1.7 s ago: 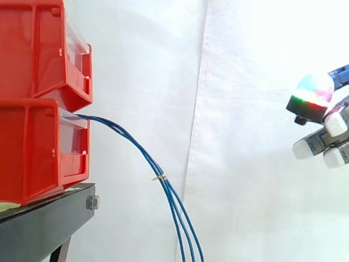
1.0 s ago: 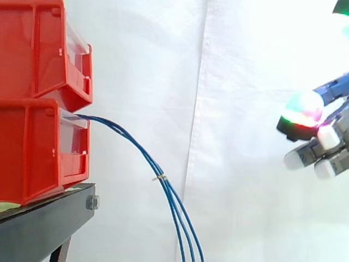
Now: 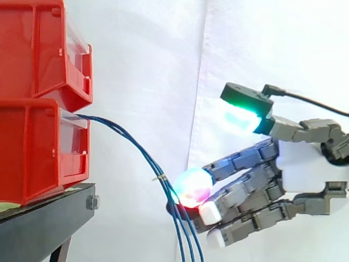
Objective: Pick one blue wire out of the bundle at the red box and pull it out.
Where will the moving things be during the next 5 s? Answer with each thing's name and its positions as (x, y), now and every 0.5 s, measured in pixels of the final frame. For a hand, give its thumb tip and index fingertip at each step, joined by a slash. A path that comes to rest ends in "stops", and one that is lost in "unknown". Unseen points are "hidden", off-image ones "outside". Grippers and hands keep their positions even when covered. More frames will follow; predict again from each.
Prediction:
five-fingered robot hand: (228, 117)/(189, 189) (197, 121)/(154, 193) (166, 124)/(120, 196) (173, 154)/(134, 223) (173, 164)/(139, 217) (171, 168)/(142, 203) (166, 157)/(142, 182) (179, 171)/(152, 208) (180, 167)/(152, 205) (179, 163)/(152, 201) (179, 161)/(152, 199)

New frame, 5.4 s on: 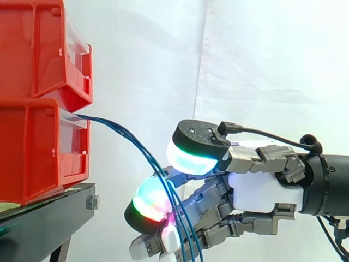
blue wire: (160, 167) (160, 167) (162, 167) (162, 168) (166, 168) (188, 162) (199, 154) (201, 151) stops
blue wire: (158, 168) (158, 168) (160, 168) (160, 169) (165, 168) (186, 161) (196, 152) (199, 148) stops
blue wire: (155, 168) (155, 168) (157, 167) (158, 168) (162, 167) (183, 159) (193, 149) (195, 146) stops
five-fingered robot hand: (178, 159)/(152, 199) (176, 154)/(148, 197) (171, 157)/(146, 188) (170, 163)/(146, 188) (175, 165)/(153, 190) (196, 157)/(178, 184) (204, 140)/(187, 173) (205, 134)/(187, 168) (207, 139)/(187, 167) (211, 122)/(187, 167) (218, 151)/(187, 166)

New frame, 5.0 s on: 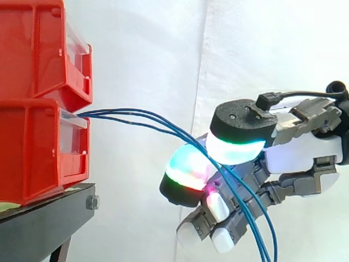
blue wire: (203, 151) (209, 143) (209, 144) (209, 146) (208, 148) (208, 149) (208, 149) (210, 150) (207, 151) (209, 150) (208, 147)
blue wire: (198, 146) (203, 140) (202, 141) (202, 142) (201, 143) (201, 144) (201, 144) (201, 142) (197, 146) stops
blue wire: (196, 146) (198, 139) (200, 141) (180, 150) (160, 159) (156, 160) stops
five-fingered robot hand: (218, 151)/(187, 166) (213, 116)/(184, 156) (207, 126)/(188, 158) (208, 130)/(190, 161) (210, 133)/(193, 164) (218, 140)/(194, 165) (224, 144)/(193, 164) (214, 138)/(192, 161) (213, 140)/(189, 164) (213, 136)/(190, 163) (214, 139)/(191, 162)

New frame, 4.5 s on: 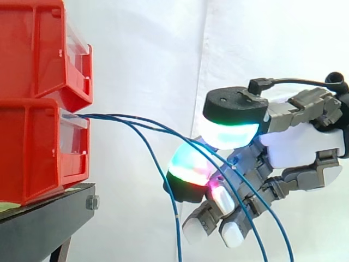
blue wire: (209, 150) (208, 147) (208, 145) (215, 140) (222, 136) (228, 143) (228, 140) (226, 136) (225, 133) stops
blue wire: (197, 148) (199, 146) (200, 144) (209, 140) (217, 136) (165, 156) (161, 159) (160, 160) stops
blue wire: (156, 161) (156, 161) (155, 160) (159, 157) (163, 154) (161, 152) (157, 157) (154, 159) (152, 161) stops
five-fingered robot hand: (213, 136)/(190, 163) (214, 139)/(191, 162) (215, 141)/(193, 160) (221, 136)/(199, 153) (226, 130)/(206, 147) (232, 141)/(219, 155) (232, 139)/(219, 152) (230, 134)/(216, 148) (227, 130)/(214, 145) stops

